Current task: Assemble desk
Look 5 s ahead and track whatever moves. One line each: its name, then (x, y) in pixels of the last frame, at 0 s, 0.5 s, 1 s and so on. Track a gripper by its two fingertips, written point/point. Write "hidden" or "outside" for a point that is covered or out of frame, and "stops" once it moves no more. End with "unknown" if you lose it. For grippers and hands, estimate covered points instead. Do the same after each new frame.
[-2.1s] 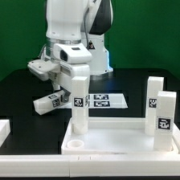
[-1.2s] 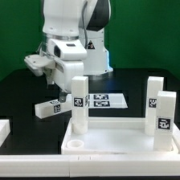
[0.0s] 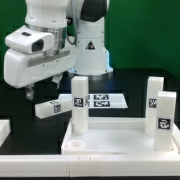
white desk top with three legs: (119, 136) (119, 136) (114, 135) (109, 134) (105, 133) (103, 134) stops
gripper: (33, 98)/(51, 90) (31, 97)/(54, 92) (29, 96)/(56, 95) (35, 96)/(57, 99) (38, 99)/(56, 103) (45, 99)/(61, 104) (37, 99)/(52, 102) (33, 99)/(45, 103) (39, 100)/(50, 106) (39, 104)/(49, 110) (42, 107)/(48, 111)

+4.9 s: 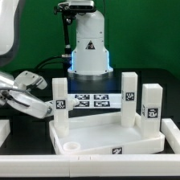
white desk leg: (55, 107) (50, 101) (34, 96) (18, 91) (19, 87) (51, 89) (78, 96) (80, 99) (73, 104) (71, 110) (70, 115)
gripper: (41, 107)/(49, 112) (38, 102)/(43, 104) (23, 96)/(28, 96) outside/(5, 81) outside/(6, 77) (62, 72)/(76, 71) (68, 79)/(83, 79) (73, 82)/(88, 83) (65, 88)/(82, 89) (63, 93)/(79, 94) (63, 100)/(78, 102)

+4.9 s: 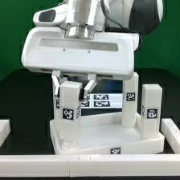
white desk leg: (70, 114) (68, 117) (71, 118) (71, 118) (66, 118) (67, 118) (68, 118) (73, 118) (74, 118) (74, 118) (77, 118)
white desk top with three legs: (103, 135) (102, 135) (102, 135) (102, 135) (102, 135) (109, 136) (115, 137) (116, 136) (115, 136) (115, 136) (120, 136)
gripper: (63, 98)/(79, 100) (61, 100)/(77, 103) (50, 98)/(86, 102) (52, 100)/(87, 101) (46, 103)/(78, 104) (56, 103)/(68, 105) (69, 102)/(72, 106) (72, 102)/(73, 107) (59, 102)/(81, 106) (61, 101)/(97, 101) (71, 101)/(85, 102)

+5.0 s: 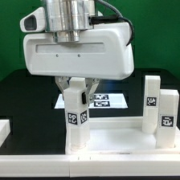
gripper: (71, 101)/(85, 102) (78, 101)/(80, 106) (74, 102)/(85, 106) (64, 101)/(93, 104) (56, 103)/(90, 103) (67, 102)/(80, 104) (81, 102)/(84, 106) (83, 102)/(86, 108) (73, 102)/(93, 107) (59, 103)/(91, 105) (68, 103)/(80, 105)

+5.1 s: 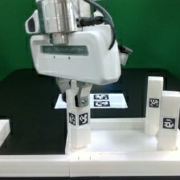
white desk leg: (79, 120) (80, 121) (78, 121) (78, 121) (78, 121) (76, 122) (79, 123) (80, 122) (80, 122) (80, 122) (78, 122)
gripper: (70, 102)/(80, 105) (79, 103)/(77, 107) (70, 105)/(84, 112) (62, 105)/(93, 109) (66, 105)/(91, 109) (76, 106)/(82, 111) (86, 108)/(83, 113) (80, 105)/(91, 113) (66, 106)/(95, 111) (59, 107)/(89, 108) (66, 107)/(79, 109)

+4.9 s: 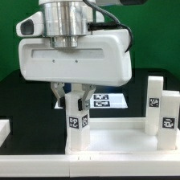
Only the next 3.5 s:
gripper: (67, 107)/(81, 109) (68, 106)/(71, 110) (70, 104)/(66, 109) (79, 104)/(68, 113) (78, 104)/(84, 115) (68, 105)/(91, 113) (76, 107)/(83, 111) (84, 108)/(78, 113)

